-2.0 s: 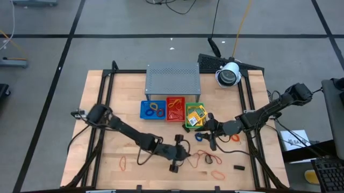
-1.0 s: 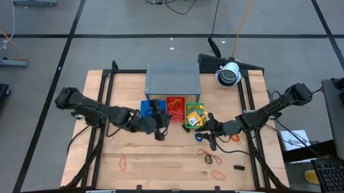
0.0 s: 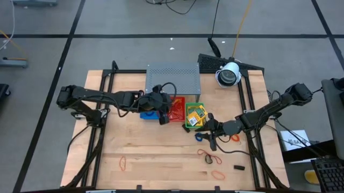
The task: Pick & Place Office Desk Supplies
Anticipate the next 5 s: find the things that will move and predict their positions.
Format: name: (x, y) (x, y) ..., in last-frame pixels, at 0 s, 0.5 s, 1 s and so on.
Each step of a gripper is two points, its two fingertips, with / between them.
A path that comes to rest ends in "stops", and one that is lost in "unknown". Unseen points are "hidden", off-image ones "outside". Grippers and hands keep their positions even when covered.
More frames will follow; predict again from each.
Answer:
robot's left gripper: (174, 101)/(175, 106) (181, 126)/(181, 133) (196, 153)/(195, 159) (206, 157)/(205, 163) (201, 159)/(199, 166) (179, 152)/(177, 157) (159, 130)/(158, 135) (149, 124)/(149, 131) (140, 141)/(139, 148) stops
robot's right gripper: (195, 135)/(195, 131) (197, 139)/(197, 135) (196, 138)/(196, 134) (196, 137)/(195, 133) (198, 140)/(198, 136) (202, 143)/(202, 140) (206, 159)/(207, 157) (208, 167)/(208, 165) (210, 162)/(210, 160) (212, 159)/(214, 155) (209, 161)/(212, 156)

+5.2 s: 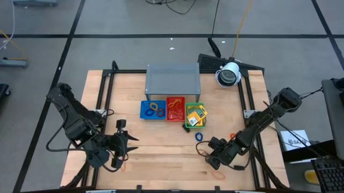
red rubber band: (210, 157) (210, 157) (210, 157) (210, 157) (210, 153) (205, 145) (199, 144) (191, 154) (188, 160) stops
black hair tie: (209, 159) (209, 159) (209, 159) (209, 159) (207, 156) (202, 149) (199, 149) (190, 143) (185, 137) stops
robot's left gripper: (140, 141)/(139, 148) (140, 141)/(139, 148) (140, 141)/(139, 148) (140, 141)/(139, 148) (140, 141)/(139, 148) (140, 141)/(139, 148) (139, 142)/(139, 149) (141, 139)/(141, 146) (153, 139)/(153, 145) (178, 154)/(178, 160) (180, 162)/(179, 167)
robot's right gripper: (208, 160)/(211, 156) (209, 159)/(212, 155) (210, 160)/(213, 156) (211, 158)/(212, 156) (209, 157)/(209, 157) (201, 142)/(201, 142) (200, 146)/(200, 145) (197, 151)/(197, 149) stops

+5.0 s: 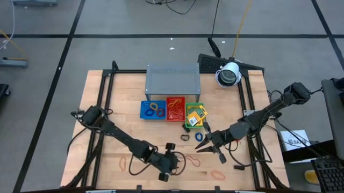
red rubber band: (188, 160) (188, 160) (188, 160) (188, 160) (188, 160) (187, 160) (177, 135) (175, 113) (175, 109) stops
robot's left gripper: (180, 162)/(179, 167) (178, 154)/(178, 159) (178, 155)/(177, 161) (177, 155)/(177, 161) (177, 156)/(177, 156) (188, 159)/(188, 159) (178, 133)/(178, 133) (179, 107)/(179, 107) (176, 101)/(176, 102) (175, 100)/(177, 107) (180, 137)/(179, 145)

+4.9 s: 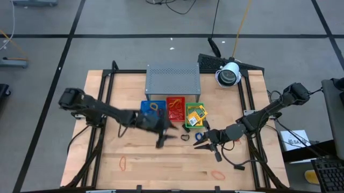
blue hair tie: (199, 137) (199, 137) (199, 137) (199, 137) (200, 135) (200, 133) (192, 144) (190, 137) stops
robot's left gripper: (178, 129)/(177, 137) (181, 152)/(179, 158) (176, 146)/(173, 153) (173, 151)/(170, 158) (173, 150)/(170, 158) (173, 150)/(170, 157) (173, 150)/(170, 157) (178, 138)/(177, 146) (180, 131)/(179, 139) (184, 132)/(183, 140) (185, 127)/(185, 134)
robot's right gripper: (194, 148)/(194, 146) (200, 135)/(200, 134) (199, 139)/(199, 138) (198, 142)/(200, 137) (200, 141)/(202, 136) (203, 137)/(203, 136) (192, 145)/(192, 145) (190, 138)/(190, 138) stops

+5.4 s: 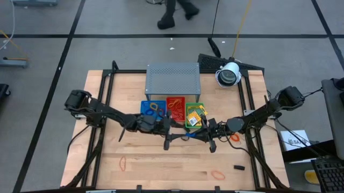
blue hair tie: (190, 135) (191, 135) (191, 134) (190, 132) (185, 134) (181, 135) (182, 134) (182, 133) (183, 132) (183, 132) (177, 125)
robot's left gripper: (186, 128)/(186, 135) (186, 127)/(186, 135) (186, 130)/(186, 138) (186, 130)/(186, 138) (186, 130)/(186, 138) (186, 131)/(185, 138) (186, 131)/(185, 138) (186, 127)/(186, 134) (185, 128)/(185, 135) (185, 132)/(185, 133) (184, 126)/(184, 127)
robot's right gripper: (190, 136)/(190, 136) (190, 136)/(190, 136) (190, 135)/(190, 135) (189, 133)/(189, 133) (180, 137)/(180, 137) (181, 137)/(181, 137) (181, 135)/(181, 135) (182, 136)/(182, 135) (182, 135)/(182, 134) (182, 135)/(182, 134) (182, 140)/(182, 133)

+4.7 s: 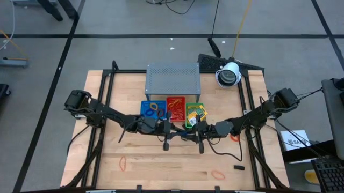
blue hair tie: (183, 132) (173, 120) (161, 111) (156, 107) (157, 109) hidden (156, 110) stops
robot's left gripper: (185, 131)/(185, 132) (178, 120)/(178, 121) (155, 106)/(156, 107) (154, 103)/(155, 106) (161, 102)/(165, 109) (179, 119)/(178, 127) (179, 125)/(178, 134) (179, 125)/(178, 134) (179, 126)/(178, 135) (179, 125)/(178, 134) (178, 129)/(177, 138)
robot's right gripper: (182, 137)/(182, 134) (182, 140)/(182, 133) (182, 139)/(182, 132) (182, 138)/(182, 132) (181, 135)/(180, 129) stops

